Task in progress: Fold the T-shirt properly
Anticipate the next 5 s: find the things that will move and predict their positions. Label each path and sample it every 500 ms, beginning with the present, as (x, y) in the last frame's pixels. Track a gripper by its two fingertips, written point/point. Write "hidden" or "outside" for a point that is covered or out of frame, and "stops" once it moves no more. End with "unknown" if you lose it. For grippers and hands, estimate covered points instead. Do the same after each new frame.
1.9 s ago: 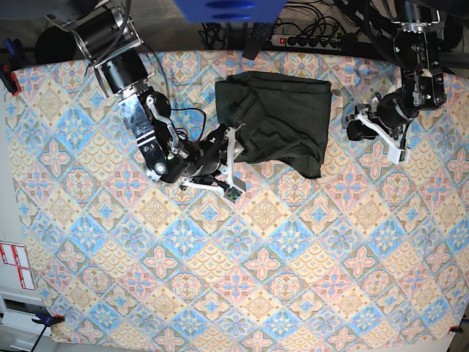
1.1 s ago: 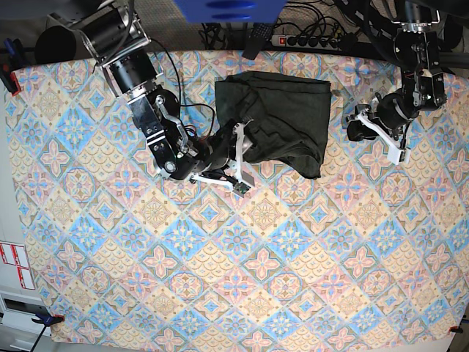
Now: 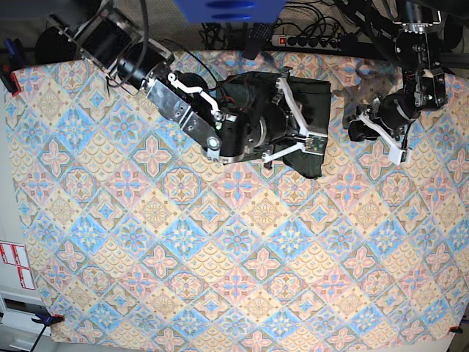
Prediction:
dark green T-shirt: (278, 120) (280, 119) (278, 119) (276, 119) (276, 112) stops
robot's left gripper: (360, 133)/(348, 133) (360, 137)/(348, 137) (322, 148)/(309, 144) (320, 109)/(310, 108) (320, 84)/(311, 82) (311, 84)/(310, 84) (311, 84)/(309, 84) (309, 77)/(308, 76) (307, 66)/(306, 65) (315, 75)/(313, 74) (301, 68)/(300, 68)
robot's right gripper: (304, 107)/(303, 111) (304, 95)/(302, 109) (245, 148)/(238, 160) (233, 139)/(226, 149) (233, 140)/(228, 148) (250, 147)/(249, 148) (274, 128)/(273, 129) (268, 133)/(267, 134) (265, 170)/(265, 171) (261, 153)/(260, 154) (259, 134)/(259, 135)

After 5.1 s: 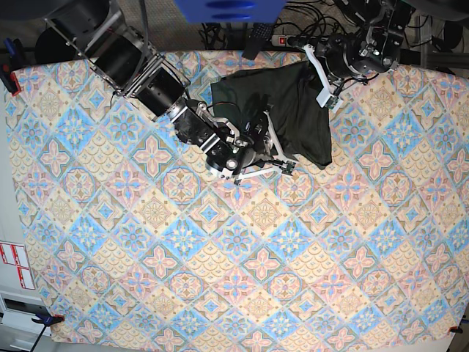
dark green T-shirt: (276, 111) (273, 117) (268, 130) (269, 135) (272, 135) (276, 134) (275, 134) (272, 136) (261, 144) stops
robot's left gripper: (304, 67)/(303, 67) (309, 85)/(308, 84) (323, 120)/(322, 120) (328, 138)/(327, 137) (345, 117)/(343, 116) (348, 135)/(344, 133) (367, 127)/(341, 115) (337, 111)/(336, 110) (308, 146)/(307, 146) (280, 175)/(279, 174) (323, 191)/(322, 191)
robot's right gripper: (259, 135)/(259, 135) (254, 140)/(253, 141) (231, 150)/(230, 150) (205, 169)/(205, 169) (196, 154)/(196, 155) (197, 156)/(196, 156) (197, 156)/(196, 157) (198, 155)/(197, 156) (204, 141)/(203, 141) (191, 138)/(191, 139) (223, 116)/(223, 117)

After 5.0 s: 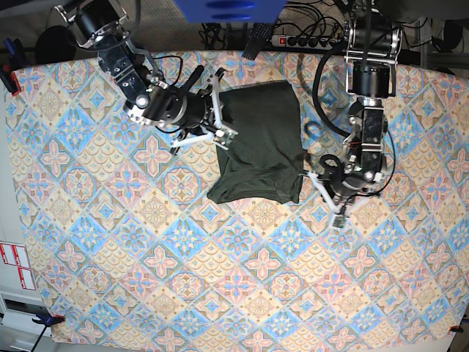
dark green T-shirt: (258, 144) (258, 144) (257, 144) (225, 159) (186, 177) (155, 192) (153, 193) stops
robot's left gripper: (323, 191)/(322, 191) (379, 165)/(378, 165) (390, 159)/(389, 159) (391, 159)/(390, 160) (389, 160)/(388, 160) (389, 159)/(388, 160) (388, 159)/(387, 159) (388, 158)/(387, 158) (388, 158)/(387, 158) (377, 156)/(376, 156) (377, 149)/(376, 149)
robot's right gripper: (223, 116)/(223, 117) (288, 114)/(288, 115) (283, 101)/(283, 102) (256, 124)/(255, 125) (208, 148)/(207, 148) (165, 164)/(165, 165) (181, 160)/(180, 160) (193, 191)/(192, 192) (179, 177)/(178, 177) (180, 170)/(179, 170) (174, 177)/(173, 177)

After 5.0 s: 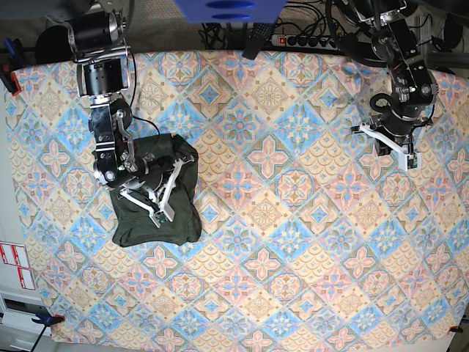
robot's left gripper: (377, 149)/(376, 149) (376, 145)/(375, 146) (369, 146)/(368, 147) (369, 146)/(368, 146) (369, 146)/(368, 147) (368, 145)/(367, 145) (388, 105)/(387, 105) (389, 62)/(388, 62) (367, 19)/(366, 19) (341, 1)/(340, 0) (320, 10)/(319, 10)
robot's right gripper: (174, 177)/(173, 177) (164, 177)/(164, 177) (162, 171)/(161, 171) (163, 174)/(162, 174) (186, 167)/(185, 168) (176, 189)/(175, 189) (130, 109)/(130, 110) (115, 57)/(114, 57) (110, 13)/(109, 13) outside outside

